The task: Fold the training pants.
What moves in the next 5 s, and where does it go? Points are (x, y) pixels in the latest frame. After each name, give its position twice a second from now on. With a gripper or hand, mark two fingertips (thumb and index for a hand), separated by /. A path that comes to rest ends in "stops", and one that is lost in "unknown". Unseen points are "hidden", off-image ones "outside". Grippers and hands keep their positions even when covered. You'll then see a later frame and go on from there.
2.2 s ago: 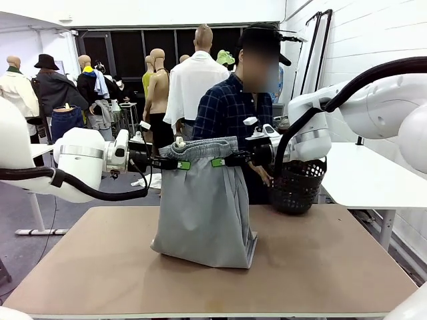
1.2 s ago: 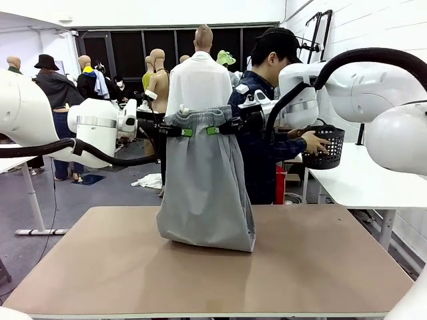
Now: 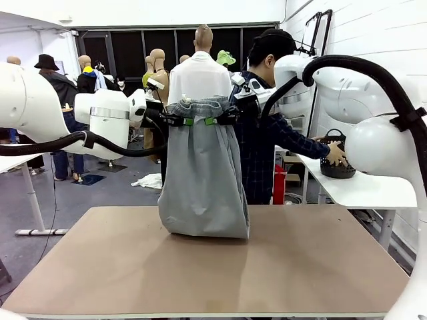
gray training pants: (204, 171) (202, 163) (202, 163) (203, 169) (203, 179) (202, 188) (202, 190) (202, 197) (201, 215) (201, 225) (202, 226)
human hand on the right: (340, 142)/(349, 155) (294, 189)/(299, 198) outside outside outside outside outside outside outside outside outside
robot's left gripper: (192, 121)/(191, 121) (193, 111)/(192, 111) (192, 118)/(191, 118) (187, 128)/(186, 127) (188, 143)/(187, 143) (188, 157)/(188, 157) (189, 159)/(188, 159) (187, 171)/(187, 171) (185, 196)/(185, 196) (189, 213)/(188, 214) (191, 206)/(190, 207)
robot's right gripper: (205, 121)/(205, 122) (207, 115)/(207, 116) (203, 120)/(204, 121) (204, 123)/(204, 123) (205, 139)/(205, 139) (208, 156)/(208, 155) (207, 157)/(207, 157) (207, 166)/(207, 166) (208, 193)/(208, 193) (213, 211)/(213, 210) (215, 205)/(214, 204)

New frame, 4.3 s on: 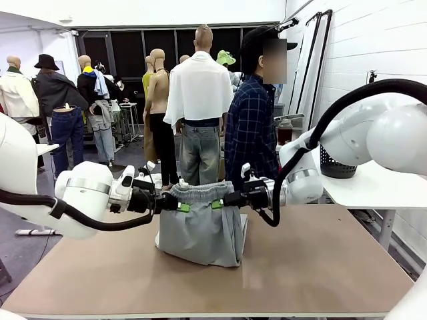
robot's left gripper: (188, 209)/(188, 210) (189, 210)/(189, 210) (193, 206)/(193, 206) (194, 205)/(193, 206) (194, 206)/(193, 207) (193, 205)/(193, 206) (195, 207)/(194, 208) (197, 208)/(196, 209) (198, 207)/(197, 208) (200, 206)/(199, 207) (201, 209)/(200, 210)

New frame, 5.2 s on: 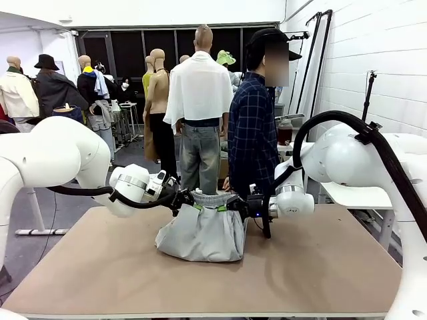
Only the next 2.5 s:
robot's left gripper: (201, 210)/(201, 211) (203, 213)/(202, 214) (202, 215)/(202, 216) (196, 213)/(191, 220) (188, 206)/(179, 222) (181, 201)/(170, 218)
robot's right gripper: (219, 211)/(218, 210) (220, 214)/(220, 212) (220, 215)/(219, 213) (229, 217)/(226, 208) (238, 218)/(232, 202) (244, 218)/(237, 201)

